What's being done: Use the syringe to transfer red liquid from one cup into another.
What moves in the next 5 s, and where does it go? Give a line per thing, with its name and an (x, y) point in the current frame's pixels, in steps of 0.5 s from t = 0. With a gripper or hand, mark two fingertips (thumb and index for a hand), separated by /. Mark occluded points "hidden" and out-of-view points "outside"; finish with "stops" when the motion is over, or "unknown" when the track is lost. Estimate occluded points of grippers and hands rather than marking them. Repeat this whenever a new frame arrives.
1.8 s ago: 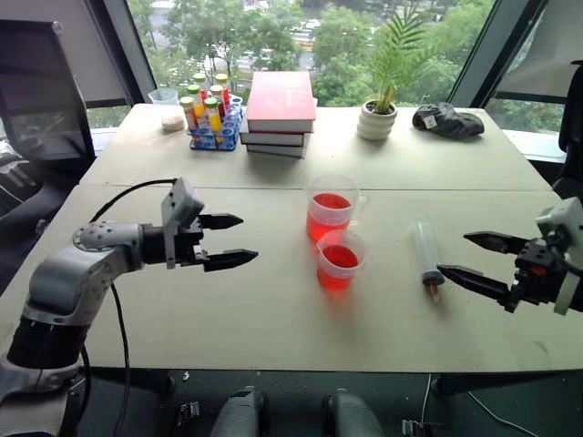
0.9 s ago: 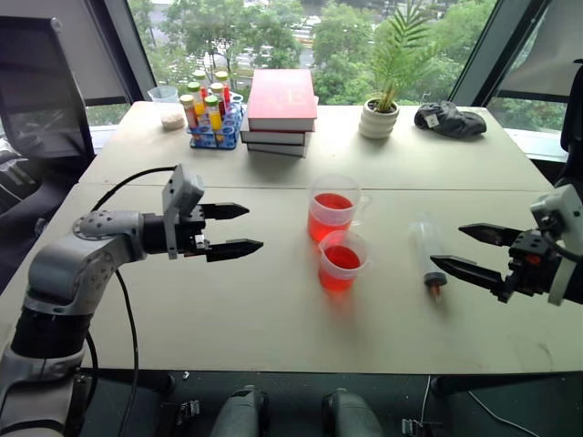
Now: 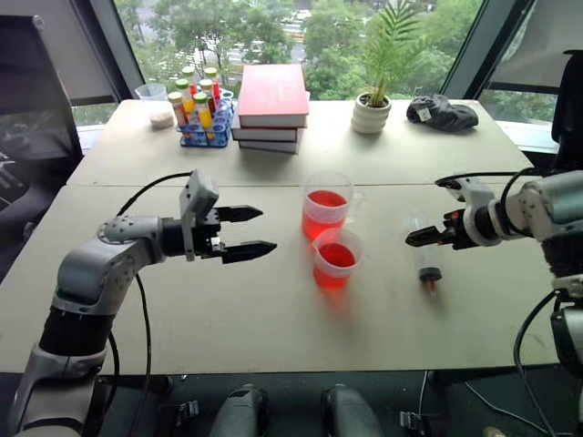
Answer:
clear plastic syringe: (425, 249) (420, 246) (395, 154) (354, 135) (332, 168) (328, 180) (326, 182) (323, 178) (321, 170) (321, 167) (320, 164)
left gripper: (263, 212)/(278, 245) (263, 214)/(279, 246) (256, 198)/(271, 229) (257, 177)/(272, 209) (283, 144)/(299, 175) (308, 125)/(322, 152) (323, 131)/(331, 144) (332, 128)/(336, 133) (331, 117)/(335, 122) (329, 109)/(333, 114) (327, 103)/(332, 108)
right gripper: (410, 234)/(404, 241) (410, 229)/(399, 241) (401, 133)/(376, 142) (366, 117)/(337, 122) (342, 153)/(316, 158) (338, 164)/(312, 170) (335, 165)/(310, 173) (333, 161)/(307, 169) (331, 155)/(306, 163) stops
human hand: outside outside (565, 174)/(568, 188) (552, 180)/(559, 195) (543, 184)/(553, 200) (543, 184)/(555, 201) (547, 187)/(559, 204) (549, 189)/(561, 207) outside outside outside

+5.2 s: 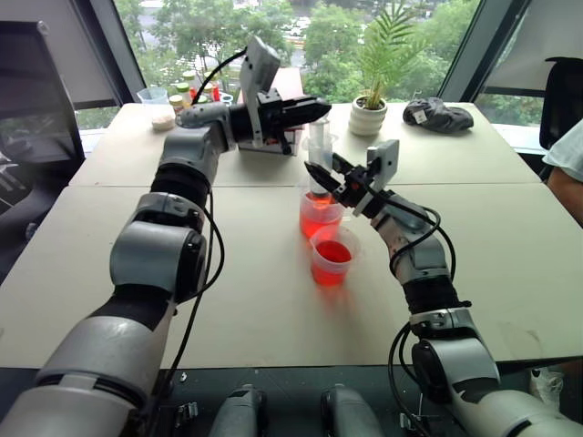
clear plastic syringe: (320, 163) (319, 166) (340, 131) (345, 169) (342, 184) (339, 188) (336, 192) (339, 196) (366, 171) (399, 163) (411, 242)
left gripper: (326, 101)/(332, 106) (305, 59)/(328, 88) (283, 90)/(302, 117) (301, 110)/(312, 137) (346, 103)/(358, 125) (357, 116)/(364, 127) (355, 127)/(360, 133) (357, 133)/(361, 140) (324, 141)/(335, 161) (279, 159)/(294, 183) (281, 190)/(296, 215)
right gripper: (330, 152)/(304, 161) (328, 157)/(302, 168) (350, 123)/(321, 132) (354, 161)/(325, 172) (350, 174)/(322, 185) (348, 176)/(320, 188) (345, 178)/(317, 190) (349, 177)/(320, 189) (378, 150)/(347, 161) (406, 141)/(380, 150) (402, 221)/(394, 228)

